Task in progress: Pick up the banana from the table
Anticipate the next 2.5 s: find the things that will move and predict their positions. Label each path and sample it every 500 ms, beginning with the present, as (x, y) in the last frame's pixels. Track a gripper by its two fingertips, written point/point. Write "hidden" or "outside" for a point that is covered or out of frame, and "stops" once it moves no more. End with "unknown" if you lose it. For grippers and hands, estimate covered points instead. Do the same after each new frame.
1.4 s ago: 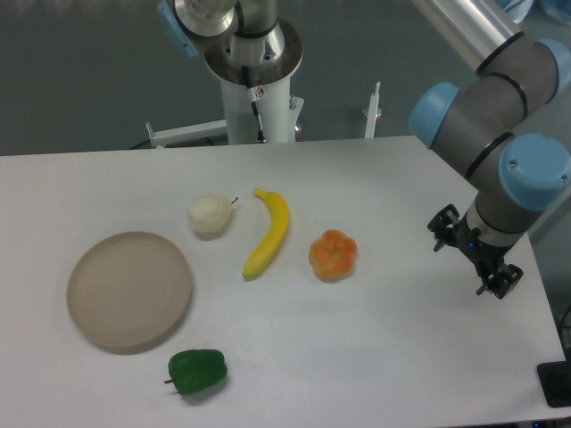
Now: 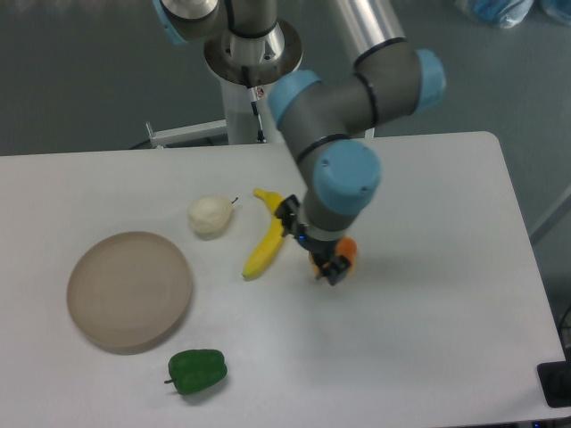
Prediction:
yellow banana: (271, 234) (271, 234) (271, 234) (270, 234) (278, 241) (354, 244)
gripper: (316, 272)/(284, 233) (293, 275)/(259, 242) (283, 259)/(248, 233) (265, 253)/(259, 249) (270, 260)/(269, 259) (340, 263)/(340, 263)

